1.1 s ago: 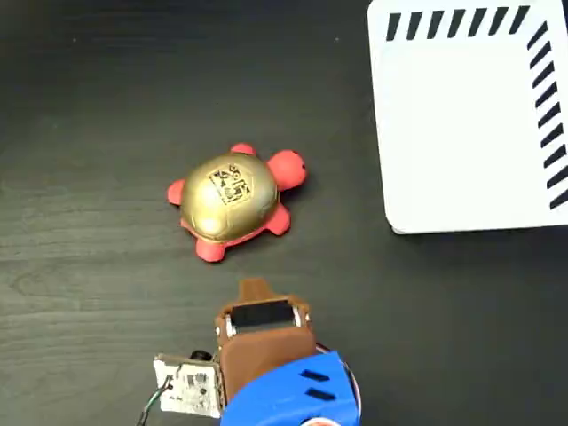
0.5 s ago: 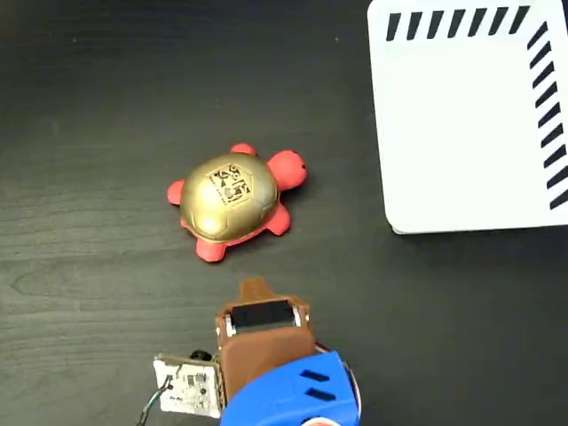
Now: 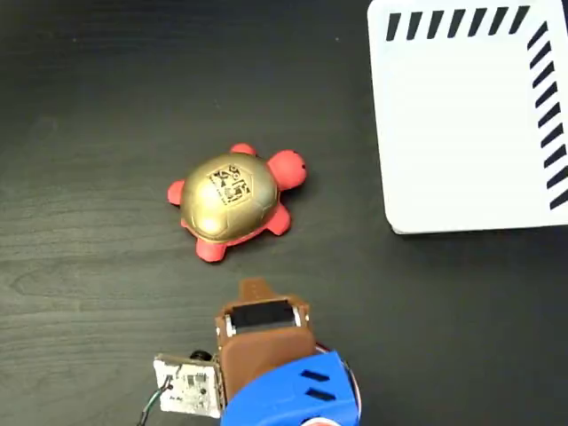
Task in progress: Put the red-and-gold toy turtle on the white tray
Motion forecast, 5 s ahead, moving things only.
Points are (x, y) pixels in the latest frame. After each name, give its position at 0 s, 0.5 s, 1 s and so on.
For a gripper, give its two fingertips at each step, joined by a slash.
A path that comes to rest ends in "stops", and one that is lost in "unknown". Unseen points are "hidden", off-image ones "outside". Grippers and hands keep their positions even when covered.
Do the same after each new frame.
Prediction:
red-and-gold toy turtle: (235, 198) (235, 198) (235, 198) hidden hidden (235, 198) (235, 198) (235, 198) (235, 197) (237, 184) (239, 158)
robot gripper: (252, 280)/(256, 289) (253, 275)/(257, 285) (240, 245)/(246, 264) (232, 204)/(242, 243) (227, 179)/(243, 238) (222, 155)/(244, 234) (222, 155)/(245, 236) (223, 155)/(245, 237) (222, 158)/(243, 235) (223, 147)/(243, 222) (228, 120)/(246, 198)

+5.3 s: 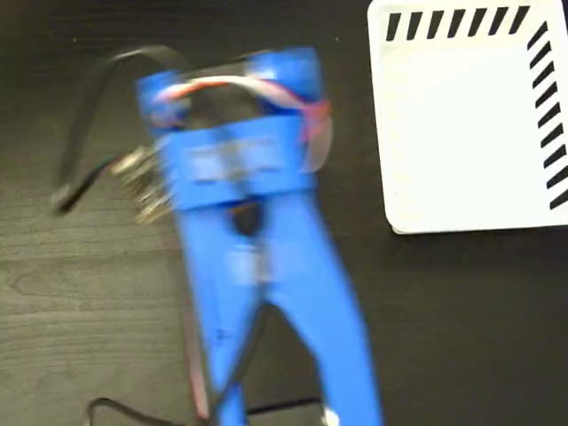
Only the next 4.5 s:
red-and-gold toy turtle: (241, 141) (431, 78) (490, 105) (488, 105) (488, 96) (480, 98) (461, 102) stops
robot gripper: (231, 102)/(248, 182) (438, 42)/(423, 120) (499, 69)/(474, 145) (497, 68)/(473, 145) (504, 50)/(473, 145) (506, 40)/(474, 136) (493, 35)/(469, 105) (395, 129)/(382, 176) (298, 224)/(296, 247) (246, 274)/(250, 285)

